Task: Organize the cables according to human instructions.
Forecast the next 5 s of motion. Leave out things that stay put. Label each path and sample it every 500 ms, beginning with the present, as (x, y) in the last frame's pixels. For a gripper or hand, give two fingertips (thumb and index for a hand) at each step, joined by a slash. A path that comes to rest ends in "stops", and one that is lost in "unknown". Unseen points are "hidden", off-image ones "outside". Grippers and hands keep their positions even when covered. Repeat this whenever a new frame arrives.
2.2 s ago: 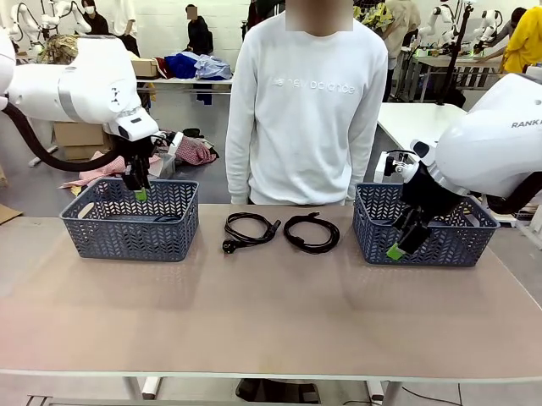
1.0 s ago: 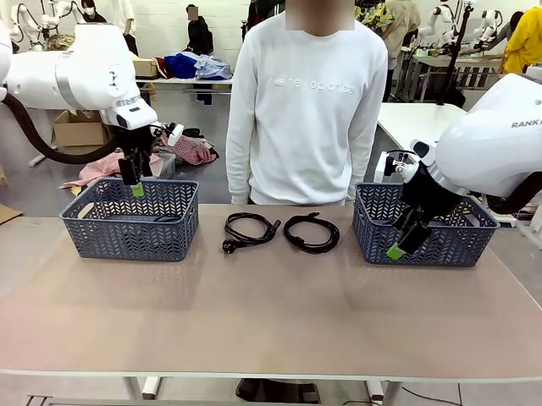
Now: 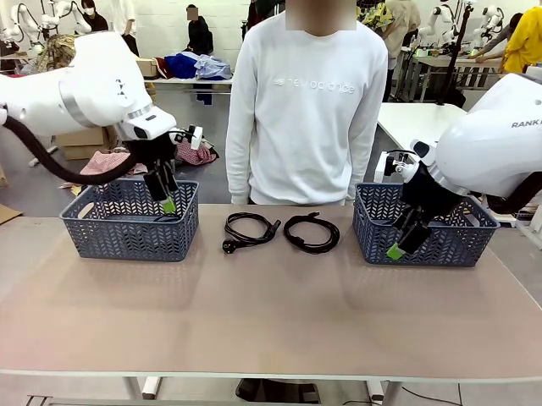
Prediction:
robot's left gripper: (170, 210)/(175, 190) (183, 238)/(188, 214) (184, 246)/(190, 221) (184, 245)/(190, 221) (184, 245)/(190, 221) (184, 245)/(190, 221) (184, 245)/(190, 221) (184, 245)/(190, 221) (191, 242)/(194, 219) (229, 231)/(221, 210) (243, 228)/(231, 210)

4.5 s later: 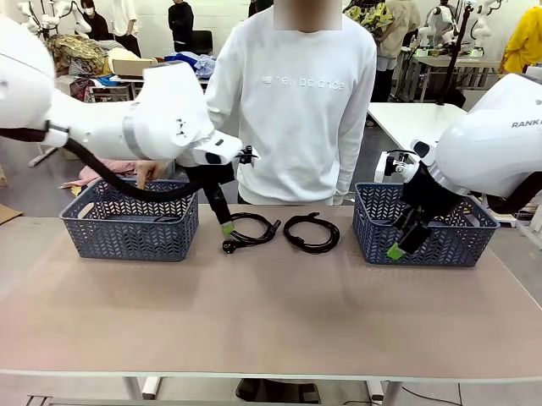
hand on the left: (152, 178)/(140, 195) (153, 179)/(141, 197) (153, 179)/(143, 198) (153, 179)/(143, 198) (156, 178)/(146, 196) (163, 175)/(154, 192) stops
robot's left gripper: (229, 231)/(221, 210) (243, 228)/(231, 210) (245, 227)/(233, 210) (250, 227)/(237, 210) (267, 231)/(252, 216) (269, 240)/(256, 224) (268, 242)/(255, 226) (268, 249)/(255, 233) (269, 250)/(256, 235) (267, 251)/(260, 242) (263, 247)/(260, 244)

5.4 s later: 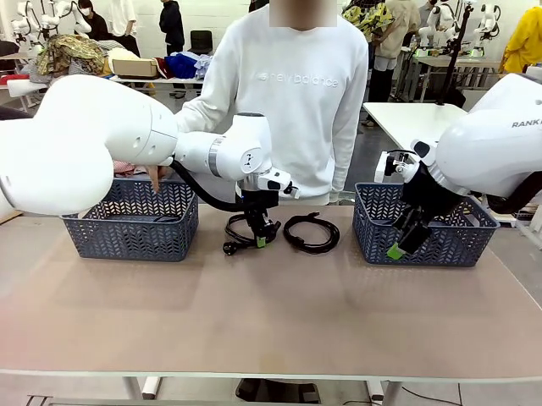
black power cord with plug: (251, 233) (251, 222) (239, 191) (202, 178) (173, 178) (175, 179) (163, 178) (140, 180) (137, 190) (140, 206) (142, 224)
hand on the left: (163, 175)/(156, 192) (159, 172)/(153, 189) (172, 156)/(166, 167) outside outside outside outside outside outside outside outside
robot's left gripper: (262, 245)/(260, 243) (263, 230)/(261, 227) (257, 200)/(255, 197) (203, 184)/(204, 181) (176, 186)/(177, 183) (180, 187)/(181, 184) (165, 181)/(167, 178) (141, 191)/(143, 188) (135, 200)/(138, 197) (140, 203)/(145, 197) (139, 203)/(151, 188)

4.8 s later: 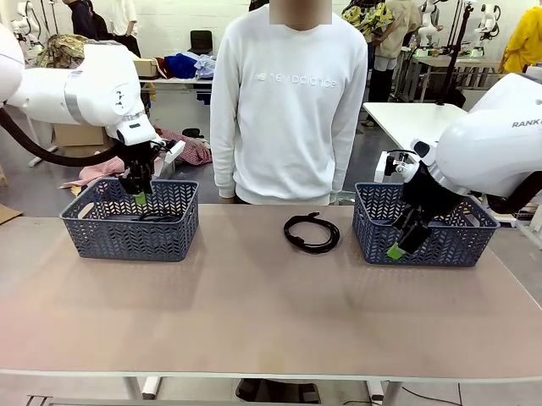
robot's left gripper: (140, 204)/(149, 192) (135, 199)/(151, 182) (134, 192)/(151, 176) (134, 193)/(151, 178) (158, 197)/(171, 179) (191, 216)/(198, 194) (210, 232)/(213, 208) stops

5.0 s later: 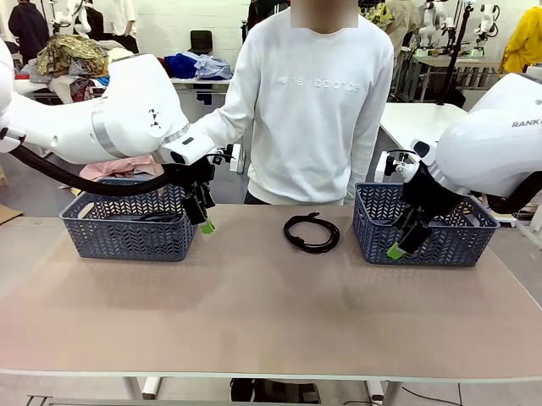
robot's left gripper: (209, 231)/(213, 207) (208, 230)/(213, 205) (219, 215)/(236, 192) (244, 217)/(267, 200) (249, 214)/(272, 199) (250, 215)/(273, 199) (253, 215)/(279, 203) (271, 221)/(298, 212) (273, 227)/(301, 222) (274, 232)/(302, 228) (274, 234)/(302, 230)

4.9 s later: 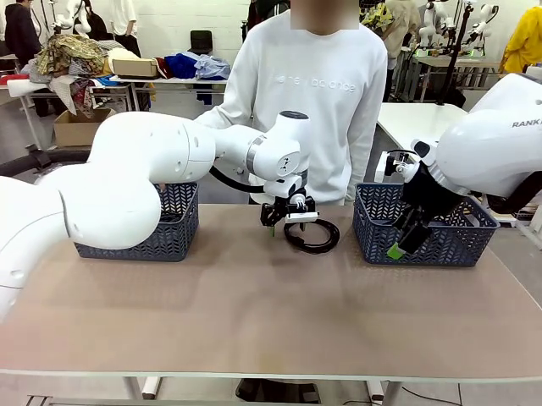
black coiled cable: (312, 233) (312, 233) (311, 233) (310, 233) (307, 234) (309, 223) (294, 188) (250, 184) (206, 180) (169, 178) (161, 186)
hand on the left: (169, 174)/(162, 190) (169, 175)/(163, 191) (169, 175)/(162, 192) (169, 176)/(162, 193) (169, 176)/(160, 194) (169, 179)/(159, 196) (203, 161)/(197, 167) outside outside outside outside
robot's left gripper: (274, 234)/(302, 230) (272, 236)/(300, 232) (275, 238)/(295, 235) (281, 238)/(287, 237) (282, 239)/(286, 238) (283, 230)/(287, 229) (271, 202)/(274, 201) (222, 194)/(224, 192) (171, 193)/(173, 191) (147, 197)/(149, 195) (143, 202)/(145, 199)

